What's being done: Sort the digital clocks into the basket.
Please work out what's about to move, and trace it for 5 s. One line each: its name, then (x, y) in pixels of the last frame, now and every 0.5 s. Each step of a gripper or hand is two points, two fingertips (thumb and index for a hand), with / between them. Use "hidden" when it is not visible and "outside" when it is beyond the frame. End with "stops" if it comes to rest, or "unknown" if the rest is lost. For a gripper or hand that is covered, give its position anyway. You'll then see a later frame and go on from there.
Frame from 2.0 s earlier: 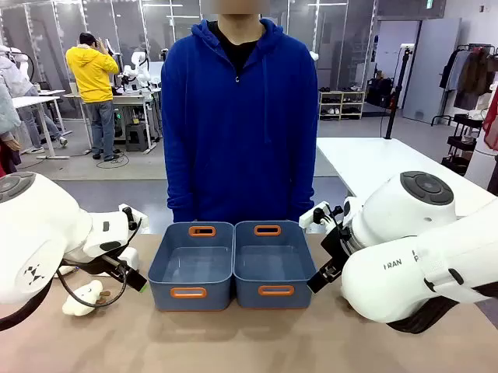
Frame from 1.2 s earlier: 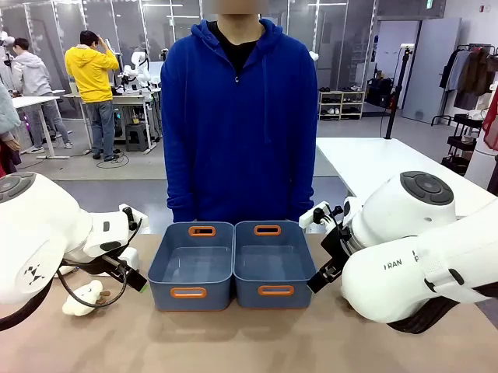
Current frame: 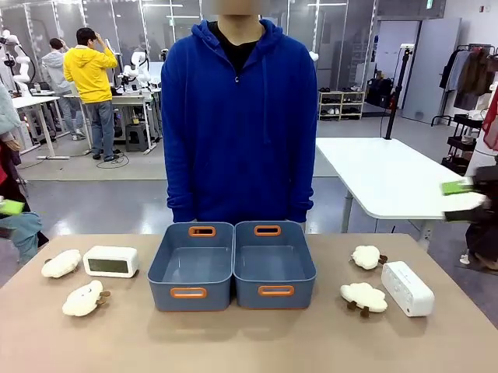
white cloud plush toy: (61, 263) (61, 263) (61, 263) (61, 264) (61, 264) (60, 265) (107, 247) (177, 225) (221, 242) (264, 258) (271, 260)
hand on the left: outside outside (191, 237)/(184, 243) (171, 239)/(162, 248) (131, 248)/(119, 260) (92, 257)/(76, 273) (121, 239)/(106, 253) (190, 214)/(178, 224) (236, 235)/(221, 244) (283, 257)/(264, 265) (263, 220)/(251, 227)
hand on the right: (292, 237)/(297, 244) (291, 237)/(297, 244) (291, 236)/(297, 243) (289, 234)/(295, 241) (286, 232)/(293, 239) (284, 229)/(290, 236) (287, 230)/(293, 237) (294, 232)/(300, 238) (301, 232)/(307, 237) (308, 231)/(314, 235) (299, 227)/(304, 233)
robot's left gripper: (21, 211)/(15, 233) outside stops
robot's right gripper: (440, 216)/(439, 190) (496, 220)/(492, 193) (495, 221)/(489, 194) (496, 221)/(490, 195) (496, 221)/(490, 195) (496, 221)/(490, 195) (496, 221)/(490, 195) (496, 221)/(490, 195) (496, 221)/(489, 195) outside/(473, 213) (464, 250)/(431, 249)

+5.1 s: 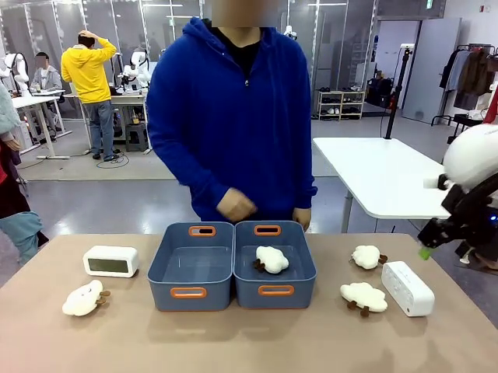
white digital clock: (408, 288) (408, 288) (408, 288) (408, 287) (397, 273) (367, 246) (336, 218) (461, 196) (496, 166) (493, 171) (485, 177)
white cloud plush toy: (367, 257) (367, 257) (367, 257) (367, 257) (367, 257) (367, 258) (367, 259) (307, 210) (270, 262) (272, 255) (253, 261)
hand on the left: (255, 210)/(246, 217) outside outside (221, 231)/(216, 237) (228, 225)/(222, 232) (227, 224)/(222, 230) (226, 222)/(222, 228) (219, 221)/(215, 228) (211, 220)/(206, 225) (203, 230)/(197, 237) outside
hand on the right: (296, 226)/(301, 232) (299, 227)/(304, 232) (303, 228)/(308, 233) (312, 230)/(317, 235) (322, 235)/(328, 241) (339, 247)/(347, 256) (356, 258)/(366, 271) (293, 207)/(300, 213) (254, 257)/(258, 274) (276, 197)/(292, 207) (304, 198)/(314, 205)
robot's right gripper: (457, 256)/(424, 256) (442, 271)/(409, 271) (416, 286)/(394, 286) (409, 290)/(398, 290) (421, 272)/(403, 272) (400, 228)/(385, 229) (337, 217)/(322, 222) (458, 195)/(449, 194) outside outside outside

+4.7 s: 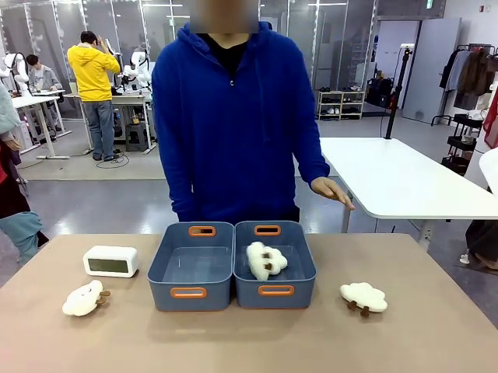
white digital clock: (491, 173) (481, 180) (341, 188) (234, 201) (197, 227) (199, 249) (199, 265) stops
white cloud plush toy: (260, 260) (248, 262) stops
white cloud plush toy: (85, 298) (85, 298) (85, 298) (85, 298) (85, 298) (85, 298) (85, 298) (85, 298) (85, 298) (87, 298) (91, 265)
hand on the left: outside outside outside (215, 230)/(209, 237) (225, 223)/(220, 231) (209, 225)/(204, 232) (182, 228)/(176, 234) (135, 233)/(126, 236) (108, 251)/(91, 258) (112, 289)/(85, 307) (107, 256)/(89, 272)
hand on the right: (324, 195)/(345, 204) (290, 200)/(293, 207) (300, 221)/(303, 227) (307, 232)/(313, 237) (307, 235)/(314, 241) (299, 237)/(305, 243) outside outside outside outside outside
robot's right gripper: outside (483, 184)/(477, 180) (322, 187)/(312, 193) (230, 201)/(219, 209) (199, 225)/(188, 233) (196, 248)/(186, 258) (208, 259)/(193, 274) (202, 252)/(184, 269) (205, 247)/(187, 265) (203, 248)/(185, 266) (201, 245)/(183, 264)

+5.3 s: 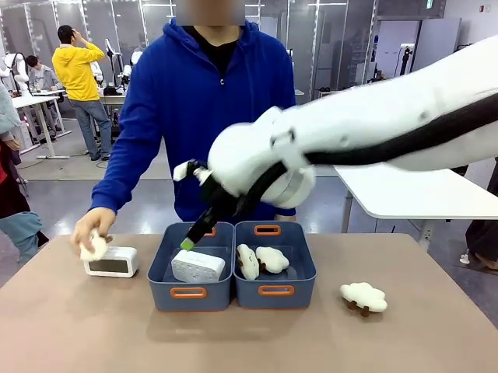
white cloud plush toy: (93, 245) (174, 204) (266, 232) (275, 251) (272, 241) stops
white cloud plush toy: (363, 298) (363, 298) (363, 298) (363, 298) (363, 298) (363, 298) (363, 298) (363, 298) (363, 298) (363, 299) (339, 269)
hand on the left: (103, 236)/(91, 252) (184, 194)/(170, 211) (270, 218)/(267, 232) (288, 259)/(271, 268) (283, 220)/(280, 232) (237, 215)/(232, 222) (173, 237)/(167, 244) (202, 232)/(196, 239) (208, 226)/(202, 232) (216, 219)/(211, 224) (217, 220)/(211, 224)
hand on the right: (276, 228)/(282, 235) (294, 232)/(300, 239) (308, 232)/(314, 236) (319, 231)/(324, 235) (310, 230)/(315, 235) (299, 225)/(304, 232) (298, 221)/(304, 228) (312, 223)/(319, 230) (334, 240)/(349, 250) (339, 277)/(364, 292) (323, 255)/(338, 274)
robot's left gripper: outside outside outside outside outside (54, 227)/(31, 219) (66, 239)/(66, 213) (67, 242)/(75, 214) (91, 261)/(108, 236) (98, 262)/(114, 239) (110, 265)/(113, 261)
robot's right gripper: (206, 229)/(188, 245) (289, 214)/(276, 213) (381, 249)/(368, 236) (444, 243)/(427, 223) (437, 243)/(421, 224) stops

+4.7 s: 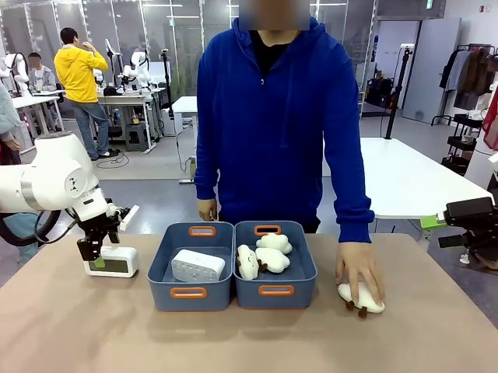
white digital clock: (111, 262) (110, 262) (100, 266) (83, 234) (131, 225) (176, 219) (189, 227) (193, 240) (193, 250) stops
white cloud plush toy: (361, 299) (324, 249) (270, 248) (284, 276) stops
hand on the left: (216, 218)/(210, 221) (217, 221)/(212, 225) (216, 222)/(210, 228) (208, 225)/(202, 232) outside outside outside outside (222, 228)/(217, 235) (222, 227)/(217, 234) (213, 230)/(207, 237)
hand on the right: (338, 283)/(356, 303) (312, 237)/(326, 255) (272, 228)/(286, 245) (296, 196)/(307, 220) (298, 201)/(304, 214) (301, 208)/(305, 215) (304, 221)/(308, 226) (308, 230)/(313, 234) (313, 232)/(318, 237) (310, 233)/(316, 238) (304, 234)/(310, 239)
robot's left gripper: (101, 266)/(116, 244) (109, 270)/(115, 262) (99, 275)/(106, 265) (90, 241)/(89, 235) (138, 224)/(133, 215) (183, 226)/(179, 217) (196, 232)/(196, 220) (196, 250)/(197, 235) (195, 249)/(196, 228) stops

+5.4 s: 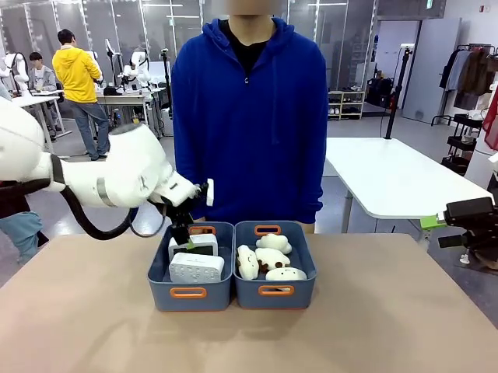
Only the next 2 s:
robot's left gripper: (189, 244)/(190, 221) (150, 210)/(154, 199) (75, 224)/(79, 223) (72, 229)/(75, 229) (74, 226)/(76, 227)

